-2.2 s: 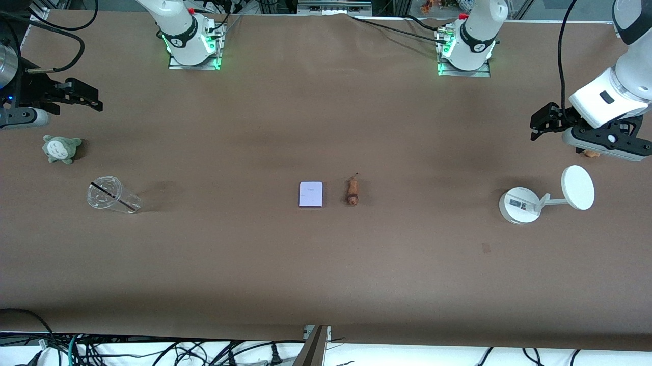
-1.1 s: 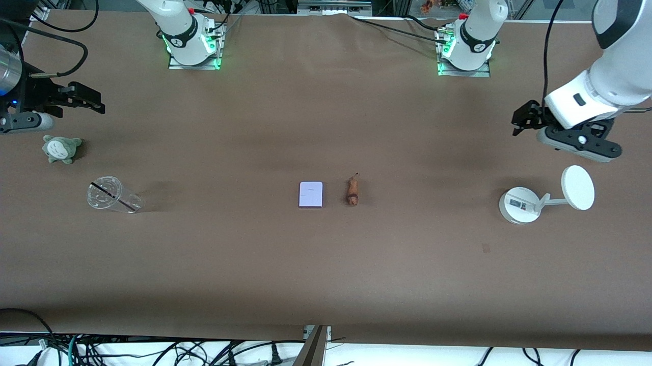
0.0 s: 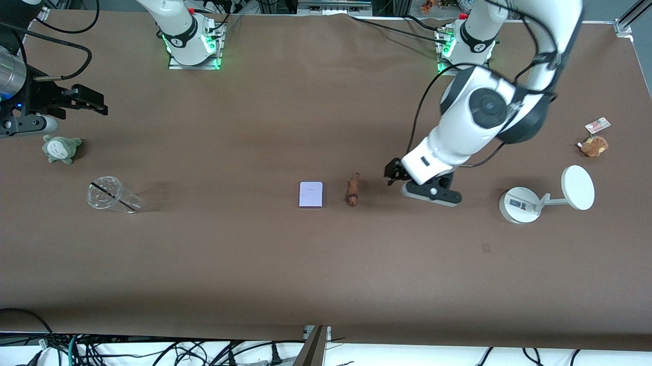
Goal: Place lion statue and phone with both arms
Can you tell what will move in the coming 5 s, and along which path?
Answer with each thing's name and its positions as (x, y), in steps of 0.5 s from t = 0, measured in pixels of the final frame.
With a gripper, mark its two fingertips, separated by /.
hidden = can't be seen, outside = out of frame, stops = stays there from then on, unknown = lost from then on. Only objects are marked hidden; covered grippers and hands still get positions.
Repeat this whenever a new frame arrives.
robot's left gripper: (391, 181)/(422, 189) (359, 189)/(387, 195) (343, 190)/(369, 196) (349, 195)/(360, 198) (358, 195)/(368, 197) (405, 177)/(418, 178) (482, 187)/(494, 191) (491, 194)/(502, 199) (485, 203)/(495, 209) (475, 205)/(484, 211) (470, 206)/(481, 213)
robot's right gripper: (66, 115)/(105, 112) (66, 115)/(105, 111) (66, 115)/(105, 111) (66, 114)/(105, 111) (67, 114)/(105, 110) (71, 120)/(110, 117) (158, 128)/(195, 128) (231, 152)/(264, 154) (285, 175)/(315, 177) (293, 189)/(320, 190) (296, 196)/(323, 195)

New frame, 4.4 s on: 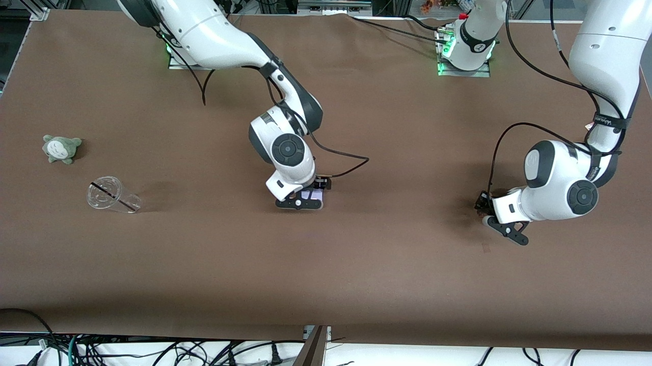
lavender folding phone: (311, 194) (311, 194) (311, 194) (295, 190) (254, 179) (184, 161) (135, 170) (149, 190) (158, 199) (163, 202) (165, 204)
robot's left gripper: (477, 206)/(486, 212) (471, 206)/(480, 212) (464, 199)/(486, 214) (473, 185)/(501, 199) (511, 151)/(548, 163) (560, 134)/(605, 139) (556, 131)/(598, 133) stops
robot's right gripper: (293, 187)/(320, 188) (296, 195)/(322, 194) (297, 197)/(323, 196) (298, 201)/(321, 200) (250, 183)/(278, 185) (158, 159)/(191, 160) (118, 176)/(148, 175) (136, 193)/(162, 192) (147, 204)/(171, 203) (151, 207)/(174, 206) (153, 208)/(176, 207)

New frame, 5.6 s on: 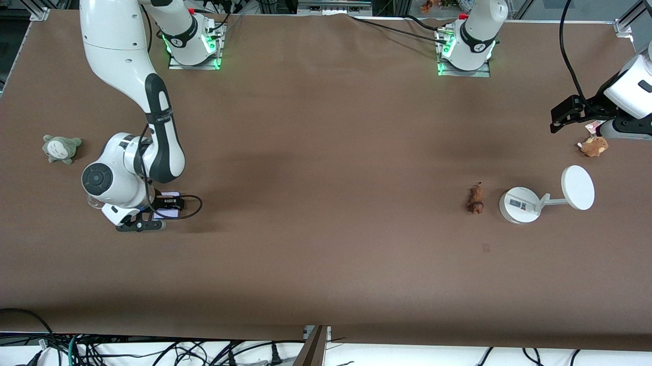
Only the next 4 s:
robot's right gripper: (155, 209)/(178, 207) (154, 209)/(181, 208) (150, 194)/(177, 192) (112, 155)/(144, 152) (84, 121)/(123, 121) (83, 123)/(123, 122) (76, 122)/(114, 122) (66, 114)/(103, 115) (72, 105)/(108, 106)

